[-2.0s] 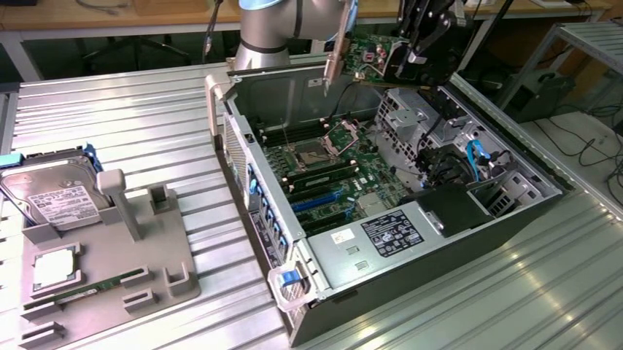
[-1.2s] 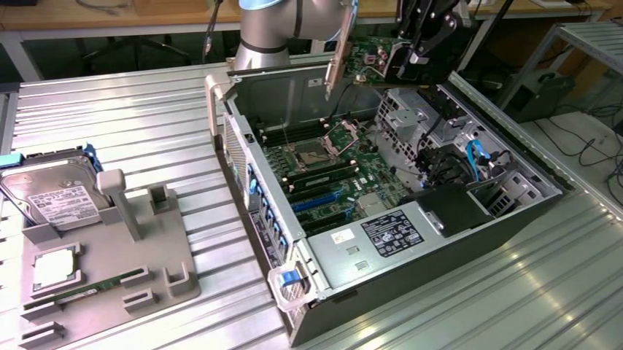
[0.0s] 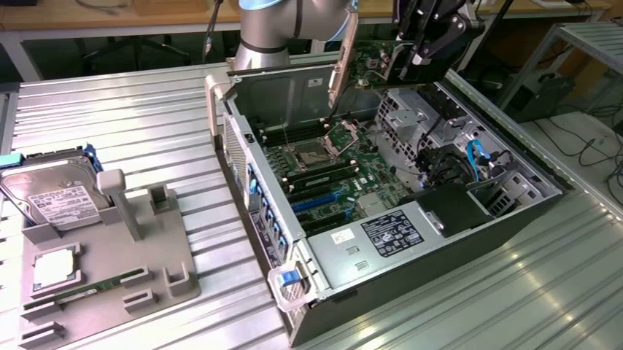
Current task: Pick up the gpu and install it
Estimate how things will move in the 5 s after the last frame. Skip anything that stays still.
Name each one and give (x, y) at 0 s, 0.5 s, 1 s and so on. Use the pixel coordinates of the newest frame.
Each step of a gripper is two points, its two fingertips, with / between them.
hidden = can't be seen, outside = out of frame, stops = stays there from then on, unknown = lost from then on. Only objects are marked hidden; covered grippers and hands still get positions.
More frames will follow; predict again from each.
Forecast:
graphics card: (394, 61) (394, 62) (394, 63) (394, 64) (394, 64) (388, 70) (383, 75) (381, 79) (379, 84) (377, 87) (376, 88)
gripper: (399, 68)/(406, 77) (399, 69)/(407, 77) (399, 69)/(407, 77) (398, 69)/(408, 77) (398, 70)/(407, 78) (391, 76)/(400, 84) (388, 81)/(397, 89) (387, 85)/(396, 92) (385, 90)/(394, 98) (384, 92)/(393, 100) (383, 94)/(392, 102)

